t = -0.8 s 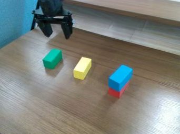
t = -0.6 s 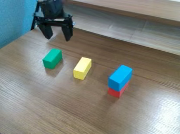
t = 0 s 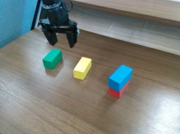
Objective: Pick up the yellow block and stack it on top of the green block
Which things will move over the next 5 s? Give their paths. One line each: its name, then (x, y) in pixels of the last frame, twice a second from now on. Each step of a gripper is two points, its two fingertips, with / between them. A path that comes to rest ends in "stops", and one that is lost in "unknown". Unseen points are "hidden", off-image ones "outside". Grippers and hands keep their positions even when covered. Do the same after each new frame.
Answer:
yellow block: (82, 68) (82, 68) (82, 68) (82, 68) (82, 68) (81, 68) (71, 58) (59, 47) (50, 42) (47, 47) (46, 51)
black robot gripper: (53, 46)/(71, 48) (61, 53)/(79, 55) (67, 59)/(85, 62) (70, 63)/(88, 67) (69, 68)/(87, 72) (72, 69)/(86, 74) (63, 60)/(77, 64) (51, 50)/(66, 53) (43, 46)/(57, 48) (39, 50)/(53, 52) (37, 52)/(53, 54)

